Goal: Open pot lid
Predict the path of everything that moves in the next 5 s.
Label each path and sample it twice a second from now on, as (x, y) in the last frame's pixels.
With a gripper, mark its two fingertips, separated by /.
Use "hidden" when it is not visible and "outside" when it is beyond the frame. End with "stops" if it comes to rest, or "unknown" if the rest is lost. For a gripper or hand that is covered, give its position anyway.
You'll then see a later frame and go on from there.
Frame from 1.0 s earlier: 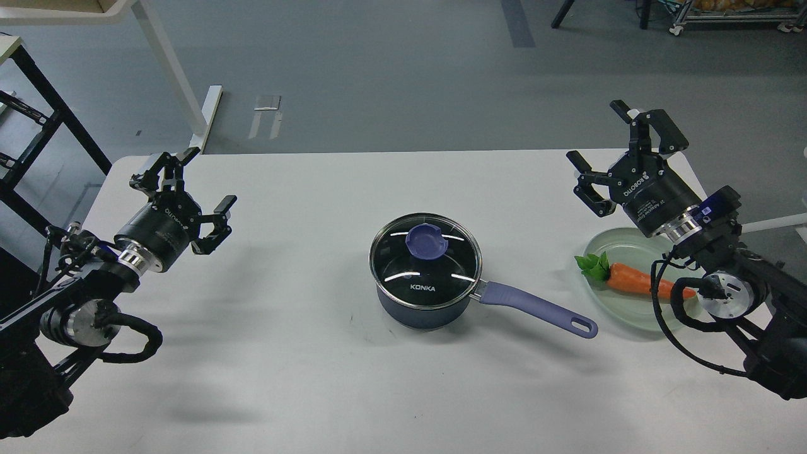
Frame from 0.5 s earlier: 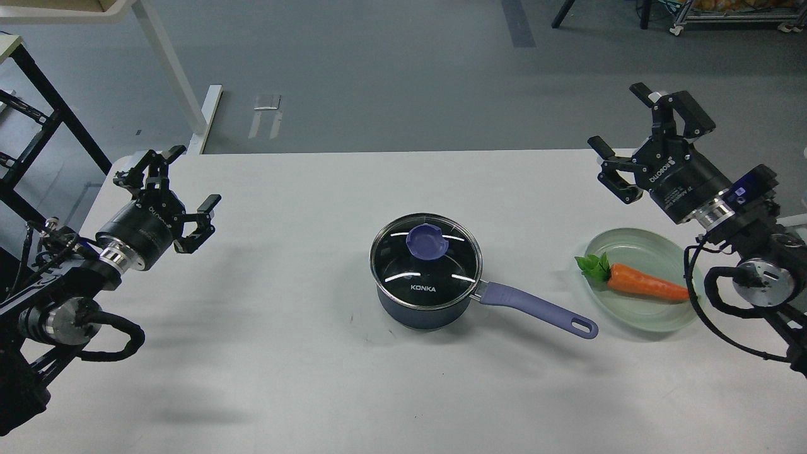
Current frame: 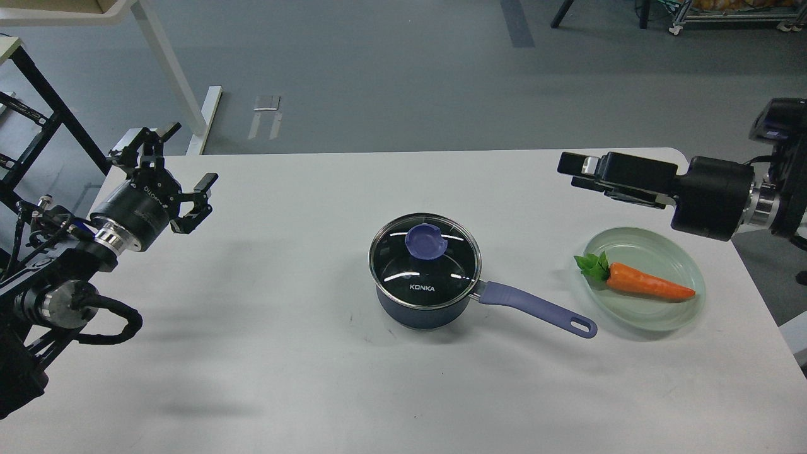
glass lid with blue knob: (425, 261) (425, 261) (425, 261) (425, 261) (425, 261) (425, 261) (427, 261) (427, 261) (427, 261) (416, 252) (396, 237)
robot's left gripper: (172, 125)/(208, 171) (178, 119)/(213, 166) (178, 116)/(214, 163) (178, 117)/(214, 164) (178, 114)/(213, 161) (335, 114)/(315, 128) (430, 238)/(410, 188) (445, 255)/(427, 205) (443, 266)/(424, 219) (441, 254)/(431, 229) (446, 248)/(438, 231)
robot's right gripper: (560, 164)/(572, 178) (527, 320)/(547, 274) (522, 330)/(539, 287) (523, 326)/(531, 306) stops

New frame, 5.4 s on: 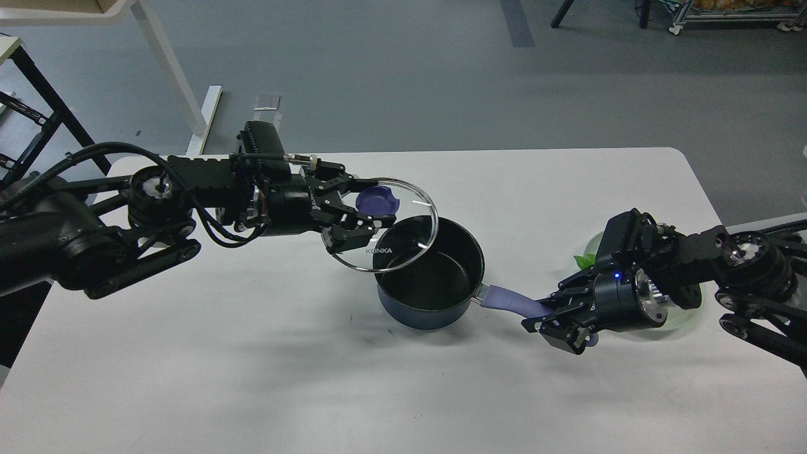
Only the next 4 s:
glass lid with blue knob: (381, 226) (280, 247) (207, 292) (175, 316) stops
robot's left gripper: (400, 216)/(392, 199) (236, 234)/(225, 220) (192, 286)/(178, 273) (184, 311)/(159, 287) (186, 311)/(153, 279) (155, 149)/(134, 178) (127, 80)/(152, 131) (130, 79)/(161, 130) (135, 86)/(165, 137)
robot's right gripper: (527, 327)/(533, 312) (527, 327)/(534, 312) (527, 328)/(534, 313) (526, 328)/(533, 313) (527, 328)/(534, 313) (527, 327)/(534, 312) (527, 336)/(541, 303) (538, 307)/(560, 267) (578, 88)/(586, 111)

